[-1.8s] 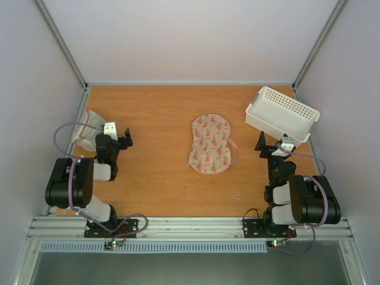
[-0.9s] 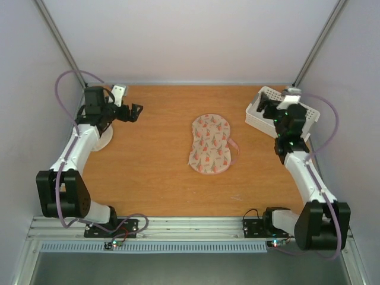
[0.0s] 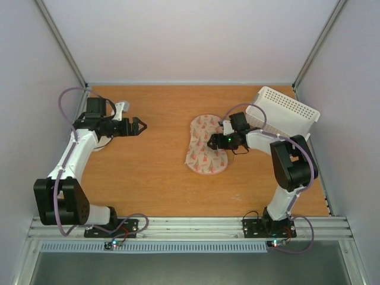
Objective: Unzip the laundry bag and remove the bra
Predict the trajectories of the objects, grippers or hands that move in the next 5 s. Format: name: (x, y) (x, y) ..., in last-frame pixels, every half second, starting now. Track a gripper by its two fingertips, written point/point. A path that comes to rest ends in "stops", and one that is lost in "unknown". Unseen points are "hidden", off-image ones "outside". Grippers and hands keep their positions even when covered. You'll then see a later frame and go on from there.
pink patterned mesh laundry bag: (208, 144) (175, 148) (161, 149) (161, 149) (161, 148) (159, 144) (159, 144) (160, 144) (162, 146) (163, 148) (164, 150)
robot's left gripper: (131, 127)/(147, 126) (136, 136)/(151, 134) (135, 131)/(150, 131) (144, 140)/(154, 155) (138, 151)/(137, 174) (160, 150)/(154, 170) (163, 154)/(160, 165) (164, 158)/(164, 158) (170, 152)/(170, 152) (170, 155)/(170, 155) (172, 156)/(172, 156)
robot's right gripper: (206, 138)/(219, 140) (166, 140)/(176, 134) (163, 127)/(177, 119) (181, 157)/(194, 157) (180, 150)/(183, 150) (183, 137)/(188, 137) (184, 135)/(194, 134) (189, 133)/(201, 131) (184, 149)/(194, 143) (181, 160)/(188, 155) (177, 159)/(183, 155)

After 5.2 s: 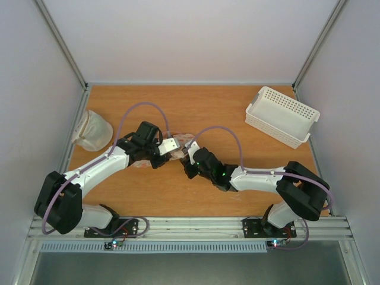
pink patterned mesh laundry bag: (164, 150) (159, 154) (158, 157) (158, 158) (158, 157) (160, 153) (161, 149) (164, 142) (162, 139) stops
robot's left gripper: (172, 156)/(172, 156) (172, 158)/(172, 158) (170, 163)/(170, 163) (169, 166)/(169, 166) (168, 157)/(168, 178) (144, 185)/(141, 193) (145, 163)/(144, 171) (153, 147)/(152, 162) (160, 154)/(158, 169) (165, 159)/(164, 166) (164, 162)/(164, 165)
robot's right gripper: (178, 156)/(182, 153) (183, 154)/(183, 154) (185, 154)/(185, 154) (191, 153)/(191, 153) (190, 153)/(190, 153) (189, 155)/(189, 155) (182, 165)/(182, 165) (173, 167)/(173, 167) (169, 164)/(169, 164) stops

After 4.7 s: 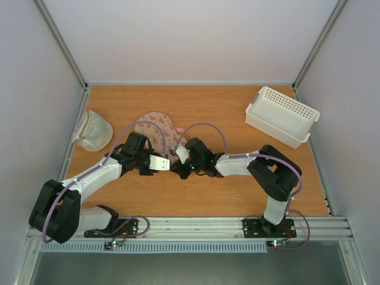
pink patterned mesh laundry bag: (161, 139) (161, 139) (161, 139) (163, 140) (165, 140) (162, 141) (160, 141) (160, 141) (162, 141) (165, 141) (170, 143)
robot's left gripper: (164, 161)/(164, 167) (164, 163)/(164, 163) (164, 164)/(164, 164) (163, 165)/(163, 165) (163, 164)/(163, 164) (164, 155)/(162, 173) (164, 162)/(163, 171) (160, 162)/(159, 168) (159, 166)/(159, 166) stops
robot's right gripper: (167, 165)/(167, 165) (166, 165)/(166, 165) (173, 162)/(173, 162) (188, 153)/(188, 153) (192, 146)/(192, 146) (180, 157)/(180, 157) (164, 164)/(164, 164) (163, 164)/(163, 164) (163, 164)/(163, 164) (172, 158)/(172, 158) (187, 146)/(187, 146)

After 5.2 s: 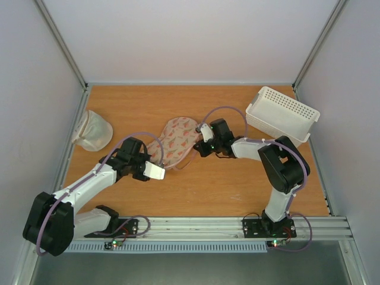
pink patterned mesh laundry bag: (172, 145) (173, 145) (171, 146) (161, 151) (144, 155) (144, 153) (145, 153) (152, 150) (156, 150) (157, 155) (141, 158)
robot's left gripper: (158, 168)/(158, 168) (157, 168)/(157, 168) (157, 167)/(157, 168) (161, 155)/(159, 174) (161, 158)/(162, 175) (161, 159)/(161, 169) (160, 163)/(160, 163) (161, 163)/(161, 163) (165, 161)/(165, 161) (164, 155)/(164, 175) (166, 157)/(171, 174)
robot's right gripper: (193, 141)/(193, 141) (197, 139)/(197, 139) (200, 134)/(200, 134) (183, 149)/(183, 149) (164, 161)/(164, 161) (163, 160)/(163, 160) (164, 160)/(164, 160) (185, 148)/(185, 148) (192, 140)/(192, 140) (188, 143)/(188, 143) (169, 157)/(169, 157)

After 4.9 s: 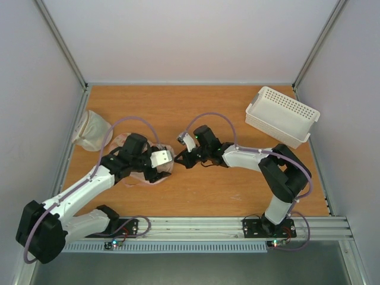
pink patterned mesh laundry bag: (141, 159) (138, 156) (146, 145) (155, 143) (155, 146) (158, 149) (156, 149) (156, 149) (157, 147) (158, 146) (160, 146)
robot's left gripper: (167, 157)/(171, 174) (161, 158)/(164, 168) (162, 161)/(162, 161) (166, 164)/(166, 164) (169, 164)/(168, 177) (147, 143)/(162, 158) (105, 153)/(125, 144) (99, 158)/(116, 146) (100, 157)/(117, 145) (101, 158)/(117, 145) (104, 158)/(119, 146)
robot's right gripper: (172, 156)/(172, 156) (165, 156)/(165, 156) (168, 153)/(168, 153) (180, 150)/(180, 150) (184, 149)/(187, 148) (197, 142)/(210, 140) (151, 145)/(166, 136) (137, 168)/(146, 158) (143, 165)/(149, 157) (150, 158)/(150, 158) (151, 144)/(151, 144)

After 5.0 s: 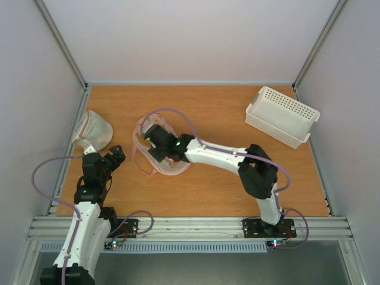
pink patterned mesh laundry bag: (160, 145) (163, 144) (163, 144) (163, 144) (163, 144) (166, 142) (173, 144) (175, 145) stops
robot's left gripper: (106, 159)/(120, 147) (134, 162)/(144, 152) (144, 159)/(152, 152) (151, 154)/(151, 154) (151, 153)/(151, 153) (149, 156)/(149, 156) (148, 159)/(148, 159) (148, 160)/(148, 160) (147, 161)/(147, 161) (139, 163)/(151, 157) (129, 152)/(147, 146)
robot's right gripper: (152, 141)/(152, 141) (156, 136)/(156, 136) (157, 143)/(157, 143) (157, 147)/(158, 146) (162, 147)/(162, 147) (175, 127)/(175, 127) (204, 123)/(204, 123) (208, 127)/(210, 127) (206, 121)/(225, 122) (179, 129)/(196, 122) (191, 119)/(210, 115)

